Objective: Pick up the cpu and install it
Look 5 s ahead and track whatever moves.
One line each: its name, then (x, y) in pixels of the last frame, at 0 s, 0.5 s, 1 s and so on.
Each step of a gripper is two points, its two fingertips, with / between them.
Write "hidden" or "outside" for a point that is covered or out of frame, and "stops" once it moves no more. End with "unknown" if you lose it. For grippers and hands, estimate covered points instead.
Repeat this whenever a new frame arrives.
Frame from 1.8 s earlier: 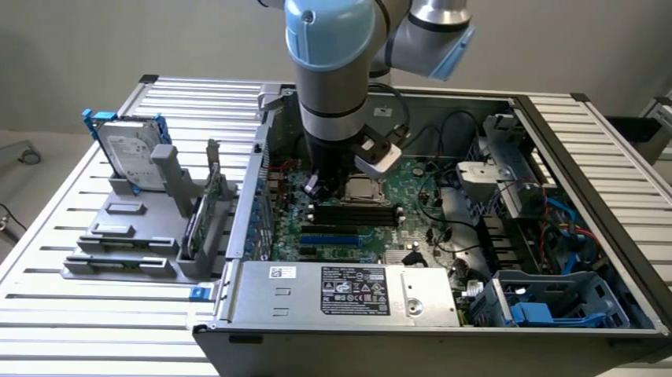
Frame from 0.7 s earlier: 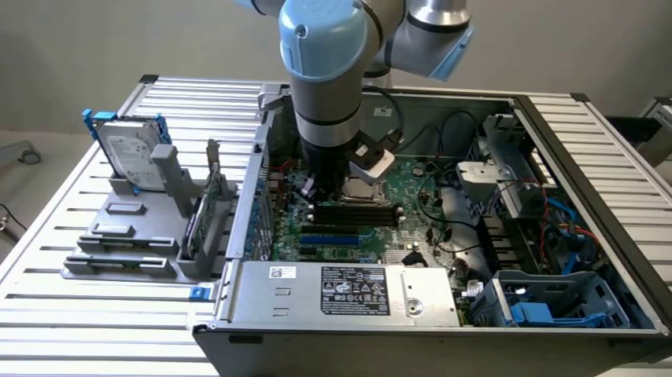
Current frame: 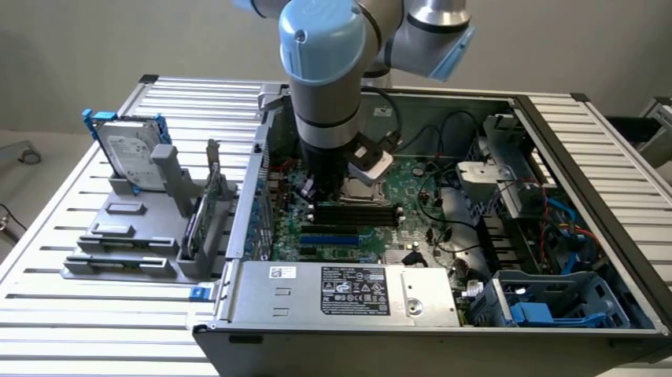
gripper: (335, 197)/(335, 197) (334, 198)/(334, 198) (334, 199)/(334, 198) (334, 199)/(334, 199) (334, 199)/(334, 199) (334, 200)/(334, 199) (334, 200)/(334, 200) (334, 199)/(335, 199) (335, 191)/(335, 191) (335, 179)/(335, 179) (334, 170)/(334, 169)

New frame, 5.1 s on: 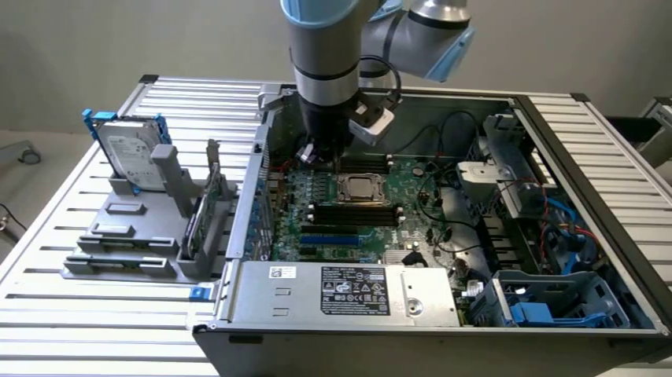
gripper: (334, 168)/(334, 168) (333, 163)/(333, 163) (331, 163)/(331, 163) (328, 164)/(329, 164) (327, 163)/(327, 163) (326, 162)/(326, 162) stops

